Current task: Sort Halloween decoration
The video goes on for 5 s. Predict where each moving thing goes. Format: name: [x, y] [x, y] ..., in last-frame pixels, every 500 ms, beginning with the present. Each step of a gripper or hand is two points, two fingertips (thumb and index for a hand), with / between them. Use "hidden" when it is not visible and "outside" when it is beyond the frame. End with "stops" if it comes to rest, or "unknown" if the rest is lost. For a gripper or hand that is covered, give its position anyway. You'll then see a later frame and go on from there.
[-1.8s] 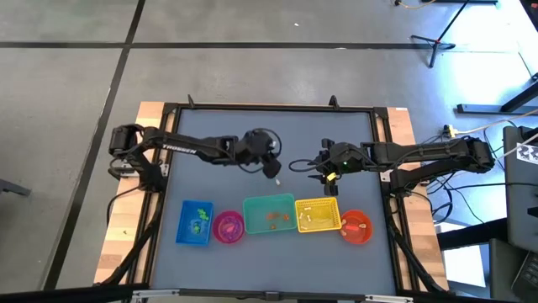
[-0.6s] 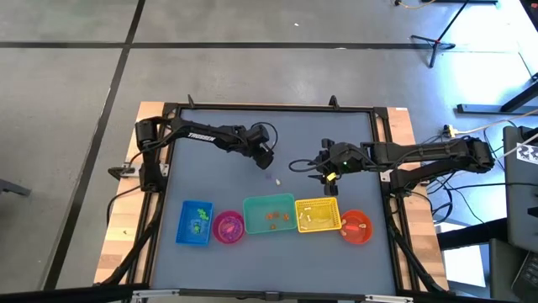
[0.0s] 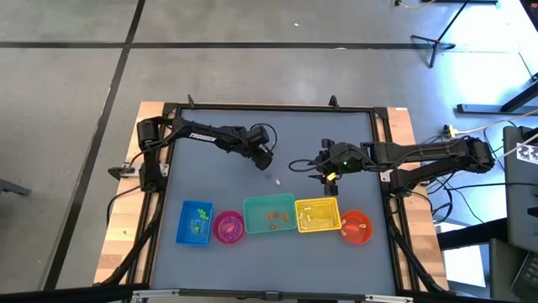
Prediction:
small orange pumpkin: hidden hidden hidden hidden hidden hidden [289, 196] [287, 212] [283, 219] [279, 223] [278, 224]
robot's left gripper: [258, 153]/[262, 156] [258, 153]/[261, 156] [259, 153]/[262, 155] [261, 152]/[263, 154] [267, 151]/[269, 153] [278, 166]/[280, 169] [289, 193]/[289, 195] [284, 215]/[284, 218] [286, 213]/[286, 219] [297, 198]/[296, 206] [277, 175]/[278, 185]
robot's right gripper: [308, 176]/[308, 165] [308, 176]/[308, 165] [308, 176]/[308, 165] [308, 176]/[308, 165] [308, 176]/[308, 165] [308, 176]/[308, 165] [308, 176]/[308, 165] [308, 176]/[308, 165] [308, 176]/[308, 165] [301, 162]/[302, 151] [287, 148]/[286, 138]

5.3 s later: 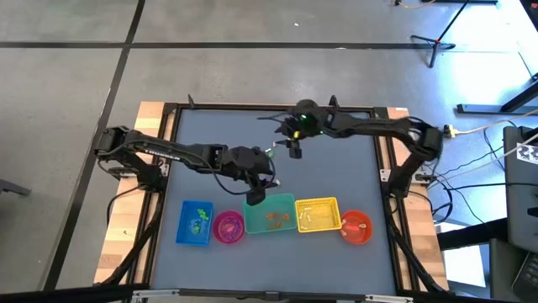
human hand: outside [297, 301]/[291, 295] [298, 300]/[293, 291] [297, 300]/[293, 289] [293, 301]/[289, 292] [292, 301]/[288, 294] [296, 301]/[288, 294] [296, 301]/[288, 294] [302, 301]/[293, 291] [308, 301]/[299, 290] [314, 301]/[306, 292]
robot's left gripper: [276, 176]/[277, 185] [275, 177]/[276, 187] [274, 178]/[275, 187] [275, 176]/[276, 186] [275, 176]/[276, 186] [275, 176]/[276, 186] [271, 159]/[274, 168] [261, 155]/[264, 163] [263, 148]/[268, 155] [267, 142]/[272, 148] [268, 135]/[274, 139]
robot's right gripper: [276, 142]/[276, 133] [274, 144]/[272, 135] [276, 145]/[274, 137] [278, 144]/[276, 136] [279, 147]/[276, 139] [280, 147]/[276, 139] [280, 147]/[276, 139] [280, 147]/[276, 139] [279, 147]/[276, 139] [288, 138]/[285, 130] [304, 134]/[302, 126]

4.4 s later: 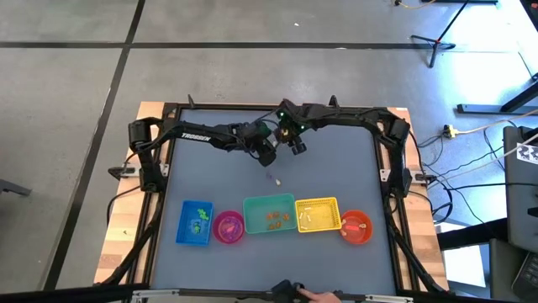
human hand: [307, 301]/[298, 290] [312, 301]/[304, 291] [318, 301]/[311, 293] [324, 301]/[318, 295] [324, 301]/[318, 295] [323, 301]/[317, 294] [323, 301]/[316, 294] outside outside outside outside
robot's left gripper: [266, 141]/[271, 147] [268, 135]/[274, 139] [267, 139]/[273, 142] [279, 149]/[284, 154] [279, 140]/[285, 144] [269, 137]/[275, 140] [275, 143]/[281, 147] [284, 152]/[289, 157] [261, 132]/[267, 138] [242, 141]/[247, 150] [243, 150]/[249, 158]
robot's right gripper: [284, 142]/[280, 133] [304, 134]/[302, 126] [300, 137]/[298, 129] [296, 140]/[294, 132] [296, 140]/[294, 132] [295, 139]/[293, 131] [295, 139]/[293, 131] [296, 140]/[294, 131] [305, 146]/[303, 137] [314, 170]/[310, 162] [310, 176]/[306, 168]

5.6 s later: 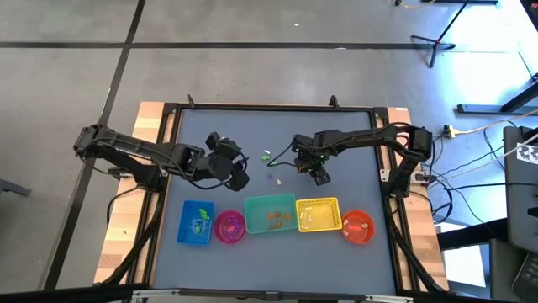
robot's left gripper: [243, 150]/[249, 158] [243, 150]/[249, 158] [243, 150]/[249, 158] [243, 150]/[249, 158] [243, 150]/[249, 158] [243, 150]/[249, 158] [243, 151]/[248, 159] [236, 171]/[241, 180] [242, 170]/[248, 177] [253, 170]/[257, 178] [253, 170]/[257, 178]
robot's right gripper: [310, 174]/[307, 165] [311, 174]/[307, 166] [310, 172]/[308, 168] [314, 171]/[312, 167] [315, 178]/[313, 174] [322, 178]/[321, 174] [326, 180]/[324, 173] [334, 178]/[331, 169] [331, 178]/[328, 169] [328, 182]/[322, 174] [327, 185]/[322, 177]

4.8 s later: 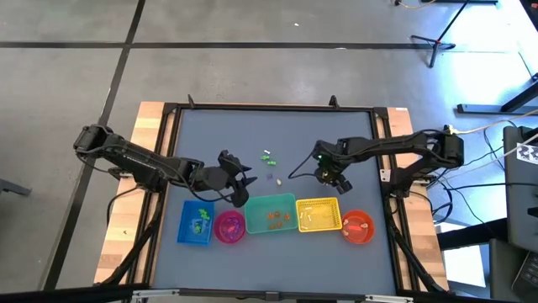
small white skull: hidden hidden hidden hidden hidden [324, 177] [333, 190] hidden hidden hidden hidden
robot's left gripper: [253, 170]/[257, 178] [253, 170]/[257, 178] [253, 170]/[257, 178] [253, 170]/[257, 178] [253, 170]/[257, 178] [253, 170]/[257, 178] [253, 170]/[257, 178] [253, 170]/[257, 178] [251, 163]/[256, 171] [254, 153]/[260, 160] [269, 142]/[273, 149]
robot's right gripper: [326, 184]/[321, 176] [326, 184]/[322, 178] [325, 183]/[323, 180] [325, 183]/[324, 180] [326, 183]/[324, 181] [325, 178]/[324, 176] [335, 190]/[333, 186] [351, 211]/[349, 208] [357, 219]/[355, 216] [357, 220]/[354, 215] [353, 213]/[348, 203]

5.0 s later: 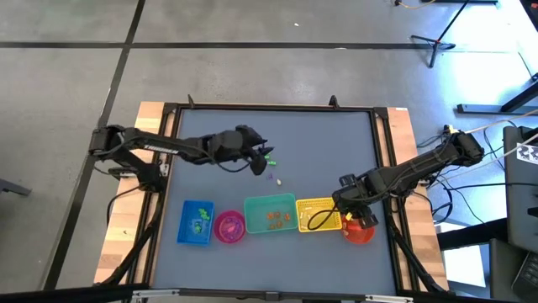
robot's left gripper: [269, 142]/[273, 149] [275, 149]/[277, 156] [267, 151]/[270, 158] [265, 155]/[268, 162] [265, 156]/[267, 162] [266, 158]/[267, 161] [265, 154]/[266, 156] [243, 172]/[243, 174] [213, 207]/[213, 209] [189, 216]/[190, 219] [189, 213]/[194, 219]
robot's right gripper: [353, 213]/[348, 203] [349, 213]/[345, 204] [347, 214]/[342, 205] [346, 214]/[342, 205] [346, 214]/[342, 205] [346, 214]/[342, 205] [346, 214]/[342, 205] [344, 211]/[340, 202] [314, 189]/[310, 179] [276, 158]/[276, 147] [266, 151]/[268, 142]

